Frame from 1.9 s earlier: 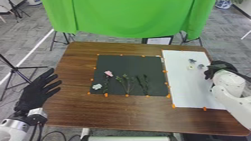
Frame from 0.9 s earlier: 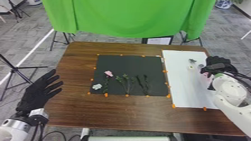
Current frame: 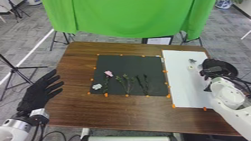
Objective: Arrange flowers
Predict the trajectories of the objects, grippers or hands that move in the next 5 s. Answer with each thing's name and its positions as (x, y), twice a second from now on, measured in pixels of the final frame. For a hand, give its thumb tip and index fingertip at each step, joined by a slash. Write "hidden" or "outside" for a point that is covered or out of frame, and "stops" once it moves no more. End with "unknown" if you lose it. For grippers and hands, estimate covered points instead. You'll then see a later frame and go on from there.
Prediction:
large pink lily blossom: (205, 72) (171, 54) (124, 60) (120, 73) (121, 78) stops
small white daisy blossom: (191, 67) hidden (191, 67) (191, 67) (191, 67) (191, 67) hidden hidden (191, 67) hidden (141, 63)
right hand: (206, 76)/(204, 72) (173, 58)/(169, 56) (127, 63)/(123, 60) (122, 76)/(118, 73) (124, 79)/(118, 76) (127, 70)/(116, 68) (174, 64)/(163, 63) (190, 70)/(181, 68) (193, 75)/(186, 73) (187, 72)/(184, 68) (144, 67)/(142, 63)

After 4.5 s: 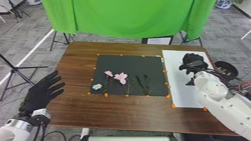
small white daisy blossom: hidden (141, 63) (131, 71) (131, 73) (131, 81) (130, 79) stops
round blue-grey blossom: hidden (201, 66) (201, 66) (201, 66) (201, 66) (201, 66) hidden hidden hidden hidden (138, 72)
right hand: (187, 72)/(184, 68) (144, 67)/(142, 63) (135, 74)/(132, 71) (134, 76)/(131, 73) (136, 79)/(129, 77) (140, 73)/(130, 70) (192, 58)/(183, 54) (200, 70)/(192, 69) (200, 71)/(194, 70) (181, 71)/(178, 70) (150, 73)/(147, 71)

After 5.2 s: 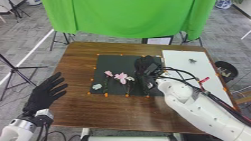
dark blue star-shaped blossom: (192, 61) (192, 61) (192, 61) hidden hidden hidden hidden hidden hidden (152, 82) (152, 82)
right hand: (140, 75)/(136, 72) (142, 75)/(138, 72) (144, 76)/(139, 72) (169, 71)/(162, 70) (194, 67)/(186, 68) (193, 68)/(189, 67) (178, 73)/(174, 71) (163, 78)/(160, 76) (157, 82)/(154, 80) (157, 83)/(151, 81) (165, 74)/(154, 70)

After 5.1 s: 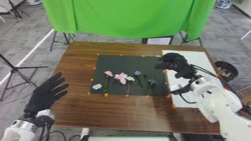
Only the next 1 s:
left hand: (51, 99)/(67, 92) (55, 96)/(69, 86) (58, 94)/(74, 84)
right hand: (167, 72)/(155, 67) (193, 76)/(180, 68) (193, 83)/(178, 73)

